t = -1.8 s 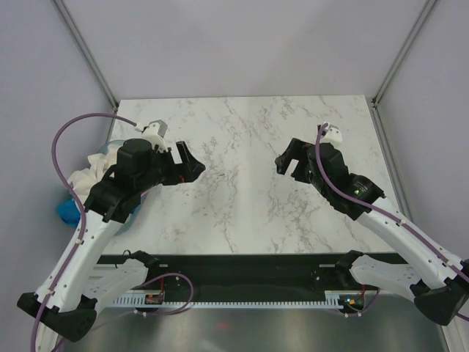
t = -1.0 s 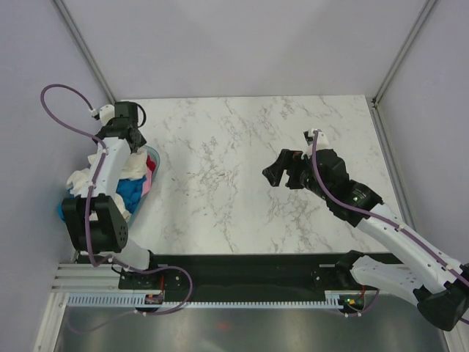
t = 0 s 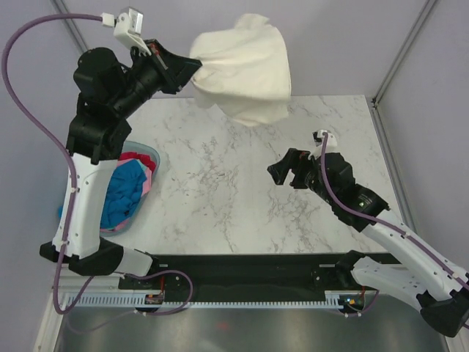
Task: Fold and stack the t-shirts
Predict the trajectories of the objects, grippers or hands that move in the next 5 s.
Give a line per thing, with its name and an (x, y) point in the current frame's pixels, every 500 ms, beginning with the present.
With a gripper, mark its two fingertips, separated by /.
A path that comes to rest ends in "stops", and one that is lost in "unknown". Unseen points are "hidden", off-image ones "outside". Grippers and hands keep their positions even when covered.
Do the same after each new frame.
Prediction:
cream t-shirt: (243, 71) (275, 184) (277, 186) (278, 183) (277, 171) (272, 168) stops
robot's left gripper: (200, 61)/(200, 61) (216, 199)/(231, 198) (235, 208)/(249, 212) (230, 218)/(242, 219) (207, 171)/(219, 167) (222, 187)/(238, 190) (221, 206)/(237, 210) (219, 209)/(235, 213) (218, 217)/(231, 221) (231, 224)/(243, 230) (240, 228)/(240, 228)
robot's right gripper: (269, 168)/(290, 169) (296, 174)/(319, 183) (317, 166)/(337, 178) (347, 157)/(359, 170) (349, 153)/(361, 165) (357, 149)/(364, 158) (357, 153)/(363, 160) (361, 159)/(362, 159) (365, 165)/(365, 165) stops

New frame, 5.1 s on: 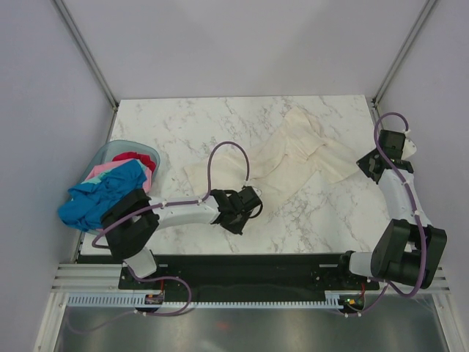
cream t-shirt: (273, 166) (282, 151) (273, 177) (282, 180) (263, 96) (306, 116) (293, 198) (271, 192) (261, 168) (260, 170) (262, 175)
robot's left gripper: (237, 230)/(237, 230) (217, 124)/(217, 124) (162, 135)/(162, 135) (200, 112)/(200, 112) (181, 51)/(181, 51) (157, 97)/(157, 97) (170, 106)/(170, 106) (190, 124)/(190, 124) (180, 114)/(180, 114) (178, 122)/(178, 122) (172, 141)/(172, 141)
robot's right gripper: (362, 166)/(362, 166) (400, 94)/(400, 94) (456, 99)/(456, 99) (388, 84)/(388, 84) (409, 22)/(409, 22) outside outside (350, 92)/(350, 92) (320, 80)/(320, 80) (330, 98)/(330, 98) (336, 124)/(336, 124)

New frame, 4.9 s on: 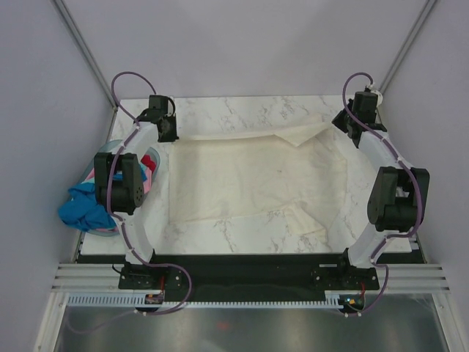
robot's left gripper: (173, 140)/(173, 140) (172, 148)/(172, 148) (171, 154)/(171, 154) (168, 163)/(172, 163) (176, 150)/(182, 150) (179, 153)/(183, 153) (182, 140)/(187, 140) (192, 148)/(198, 148) (189, 153)/(195, 153) (186, 147)/(193, 147) (186, 145)/(193, 144)
robot's right gripper: (336, 120)/(336, 120) (333, 145)/(333, 145) (335, 145)/(335, 145) (332, 163)/(335, 165) (326, 141)/(334, 145) (324, 151)/(329, 153) (342, 159)/(345, 161) (328, 136)/(336, 139) (320, 137)/(328, 139) (321, 138)/(329, 140) (326, 140)/(326, 140)

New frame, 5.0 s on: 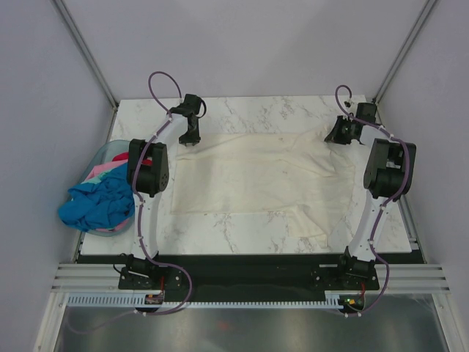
robot's left gripper: (186, 145)/(193, 144) (186, 145)/(192, 144) (186, 145)/(192, 144) (185, 145)/(192, 144) (198, 137)/(206, 136) (200, 156)/(207, 154) stops
robot's right gripper: (326, 140)/(326, 140) (334, 148)/(334, 148) (337, 161)/(337, 161) (339, 165)/(341, 167) (334, 158)/(341, 163) (297, 169)/(303, 170) (302, 171)/(309, 170) (303, 170)/(309, 170) (305, 164)/(305, 164) (302, 169)/(302, 169) (298, 170)/(298, 170)

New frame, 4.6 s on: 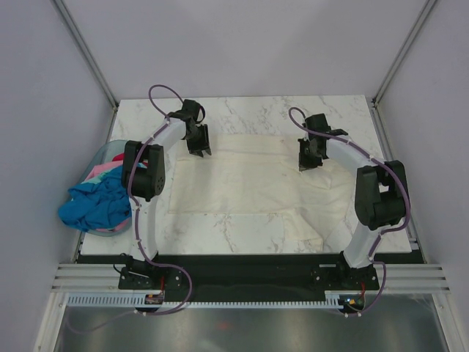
robot's right gripper: (300, 169)/(300, 169) (299, 170)/(299, 170) (306, 166)/(309, 166) (285, 169)/(286, 169) (296, 173)/(298, 173) (297, 176)/(298, 175) (301, 169)/(303, 168) (304, 160)/(307, 159) (301, 161)/(305, 160) (299, 161)/(301, 160) (294, 162)/(298, 161)

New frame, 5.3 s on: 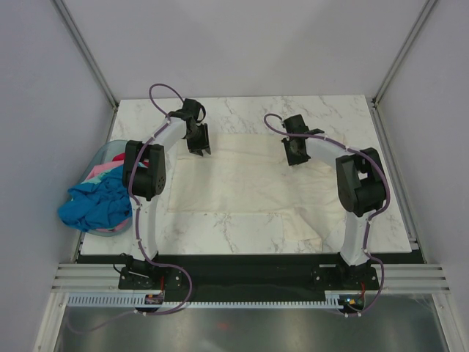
robot's right gripper: (292, 164)/(297, 163) (289, 159)/(294, 159) (290, 163)/(294, 163) (292, 165)/(292, 165) (292, 165)/(294, 165) (294, 165)/(294, 165) (294, 170)/(294, 170) (290, 180)/(290, 180) (290, 184)/(290, 184) (300, 170)/(309, 171) (330, 167)/(342, 174)

